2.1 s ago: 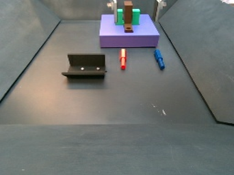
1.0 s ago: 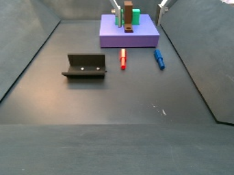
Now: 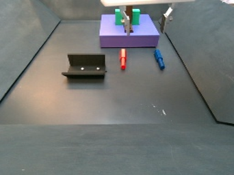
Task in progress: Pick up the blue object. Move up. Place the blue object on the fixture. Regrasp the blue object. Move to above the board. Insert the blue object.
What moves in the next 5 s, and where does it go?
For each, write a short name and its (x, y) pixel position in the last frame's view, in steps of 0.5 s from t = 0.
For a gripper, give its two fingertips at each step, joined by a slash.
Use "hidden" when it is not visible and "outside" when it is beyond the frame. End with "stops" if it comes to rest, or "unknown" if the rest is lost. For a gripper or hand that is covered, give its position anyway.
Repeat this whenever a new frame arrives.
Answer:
gripper: (128, 33)/(160, 31) (132, 36)/(163, 34) (134, 37)/(165, 35) (136, 39)/(166, 37) (138, 41)/(167, 39) (141, 45)/(168, 44) (139, 48)/(163, 47) (137, 48)/(160, 48) (140, 49)/(162, 49) (143, 52)/(165, 52) (143, 53)/(165, 53)

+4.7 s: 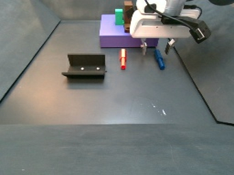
blue peg: (159, 59) (159, 59) (159, 59) (159, 59) (158, 58) (159, 50) (155, 42) (144, 41) (129, 43) (116, 43) (105, 44)
gripper: (143, 53)/(165, 53) (144, 54)/(165, 54) (150, 55)/(159, 55) (150, 54)/(160, 54) (151, 53)/(160, 53) (148, 50)/(158, 51) (150, 40)/(160, 40) (135, 32)/(146, 33) (122, 37)/(133, 38) (109, 35)/(121, 37) (99, 36)/(111, 38)

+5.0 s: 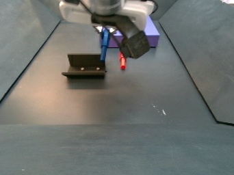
blue peg: (105, 44) (99, 49) (91, 56) (85, 57) stops
gripper: (99, 36)/(111, 38) (93, 40)/(104, 42) (84, 45)/(96, 47) (78, 47)/(90, 48) (76, 45)/(88, 47) (77, 46)/(89, 48) (78, 48)/(90, 49) (79, 47)/(91, 49) (79, 46)/(91, 48) (79, 48)/(90, 50) (71, 46)/(97, 51)

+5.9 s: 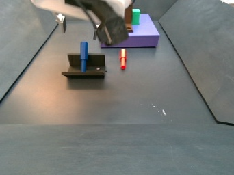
gripper: (63, 30)/(92, 37) (68, 32)/(95, 35) (65, 33)/(91, 34) (59, 35)/(86, 36) (57, 34)/(85, 38) (60, 39)/(88, 42) (61, 40)/(88, 44) (64, 44)/(90, 48) (65, 47)/(92, 50) (69, 49)/(95, 51) (77, 49)/(88, 50)

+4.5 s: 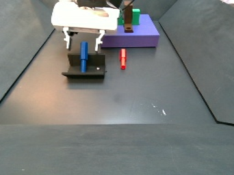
blue peg: (84, 56) (84, 56) (83, 54) (85, 52) (82, 41) hidden hidden hidden hidden hidden hidden
gripper: (69, 49)/(95, 51) (77, 49)/(88, 50) (77, 47)/(88, 48) (78, 44)/(89, 45) (76, 35)/(88, 36) outside outside outside outside outside outside

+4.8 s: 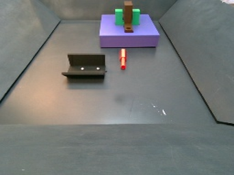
blue peg: hidden hidden hidden hidden hidden (124, 0) (124, 1) (125, 1) (125, 2) (125, 6) hidden
gripper: outside outside outside outside outside outside outside outside outside outside (120, 6)/(128, 5)

